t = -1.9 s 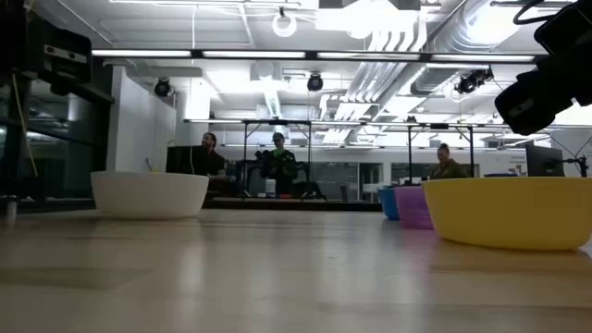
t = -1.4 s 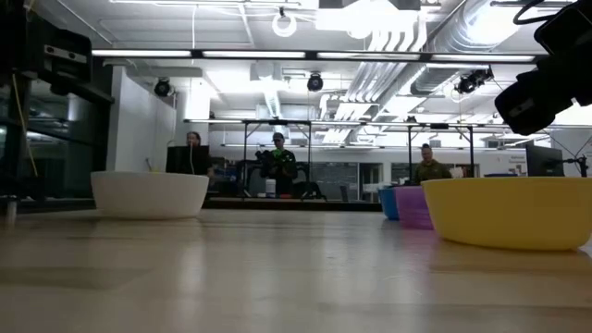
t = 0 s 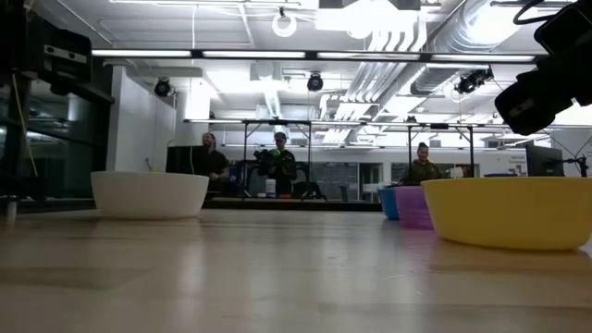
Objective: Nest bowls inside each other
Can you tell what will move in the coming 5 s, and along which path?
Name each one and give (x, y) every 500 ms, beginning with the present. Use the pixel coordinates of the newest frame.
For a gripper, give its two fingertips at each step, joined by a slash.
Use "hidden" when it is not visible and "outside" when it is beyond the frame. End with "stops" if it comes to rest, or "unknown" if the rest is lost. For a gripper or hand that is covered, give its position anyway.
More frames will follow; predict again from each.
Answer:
robot's right gripper: (537, 70)/(521, 81) (537, 70)/(521, 81) (536, 69)/(521, 80) (491, 66)/(481, 74) (461, 61)/(455, 67) (430, 93)/(426, 97) (459, 123)/(454, 126) (452, 150)/(445, 149) (457, 169)/(449, 168) (447, 185)/(439, 184) (446, 189)/(438, 188)

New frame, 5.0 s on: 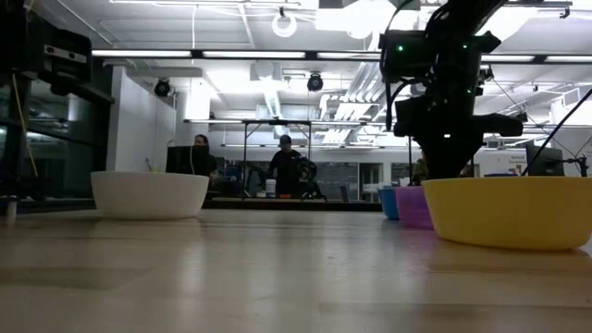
robot's right gripper: (446, 189)/(438, 188) (440, 194)/(432, 193) (436, 186)/(429, 185) (423, 172)/(419, 172) (419, 179)/(417, 178) (417, 191)/(416, 190) (416, 190)/(415, 189) (425, 191)/(425, 191) (431, 197)/(432, 197) (434, 197)/(437, 197) (438, 197)/(441, 197)

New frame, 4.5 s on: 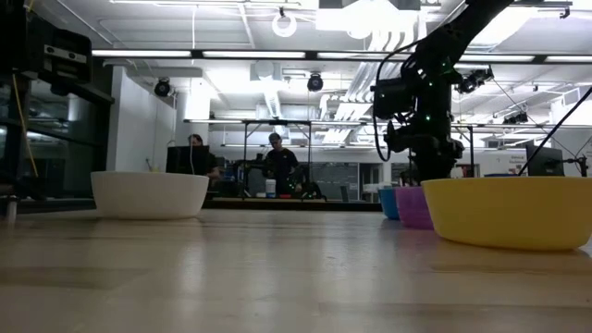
blue bowl: (412, 204) (412, 204) (412, 204) (412, 204) (385, 197) (362, 172) (343, 140) (338, 134) (333, 129) (331, 125) (332, 124)
robot's left gripper: outside outside outside outside outside outside outside outside outside (94, 0)/outside (196, 33)/(190, 33)
robot's right gripper: (434, 197)/(437, 197) (438, 197)/(441, 197) (436, 197)/(438, 197) (433, 197)/(433, 197) (406, 193)/(406, 193) (367, 157)/(367, 157) (354, 132)/(354, 132) (350, 128)/(350, 128) stops

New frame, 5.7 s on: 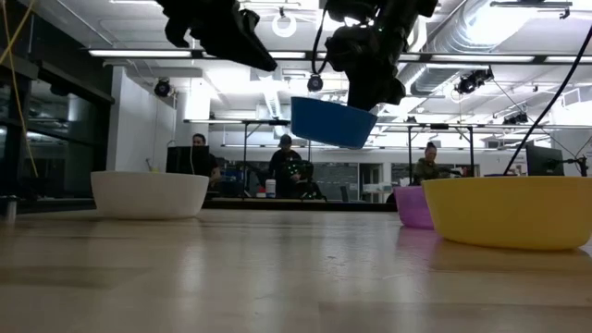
blue bowl: (333, 123) (336, 123) (339, 122) (339, 117) (340, 117) (343, 118) (342, 118) (343, 113) stops
robot's left gripper: (276, 52)/(274, 52) (275, 50)/(272, 48) (285, 48)/(281, 48) (294, 63)/(289, 63) (303, 59)/(299, 58) (302, 57)/(295, 55) (302, 62)/(290, 63) (306, 54)/(294, 55) (311, 71)/(295, 73) (305, 57)/(287, 59) (307, 71)/(288, 73)

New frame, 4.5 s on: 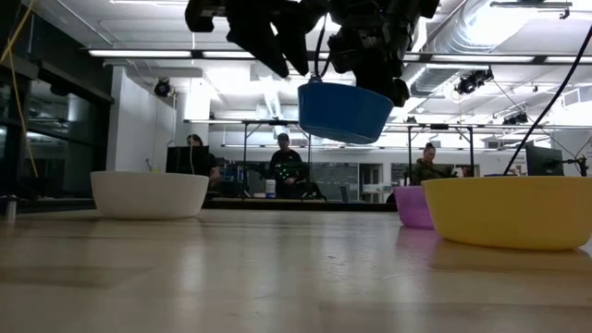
robot's left gripper: (305, 57)/(287, 59) (307, 71)/(288, 73) (306, 82)/(291, 83) (306, 83)/(302, 83) (307, 82)/(307, 82) (306, 82)/(306, 82) (306, 82)/(306, 82) (306, 82)/(306, 82) (302, 83)/(302, 83) stops
robot's right gripper: (358, 119)/(358, 119) (357, 119)/(357, 119) (357, 120)/(357, 120) (357, 119)/(357, 119) (357, 118)/(358, 119) (357, 118)/(357, 118) (357, 118)/(357, 118) (358, 118)/(358, 118) (356, 114)/(358, 120) (353, 112)/(357, 122) (359, 107)/(363, 117)

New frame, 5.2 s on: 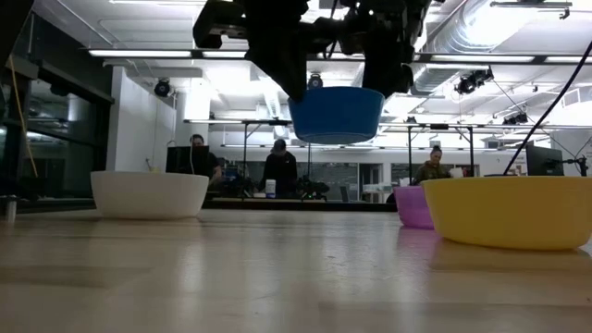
blue bowl: (337, 116) (301, 133) (251, 138) (216, 151) (182, 165) (154, 178) (152, 192) stops
robot's left gripper: (302, 82)/(302, 82) (265, 97)/(265, 97) (228, 94)/(228, 94) (192, 81)/(192, 81) (154, 128)/(154, 128) (141, 155)/(141, 155) (137, 169)/(137, 169) (140, 168)/(136, 170) (155, 149)/(149, 151) (163, 112)/(157, 110) (170, 86)/(162, 82)
robot's right gripper: (364, 101)/(368, 110) (367, 55)/(370, 69) (372, 46)/(374, 61) (373, 44)/(374, 59) (369, 39)/(370, 55) (362, 34)/(364, 51) (361, 23)/(363, 41) (362, 19)/(363, 38) (362, 19)/(363, 38) (362, 26)/(364, 44) (400, 71)/(406, 82)

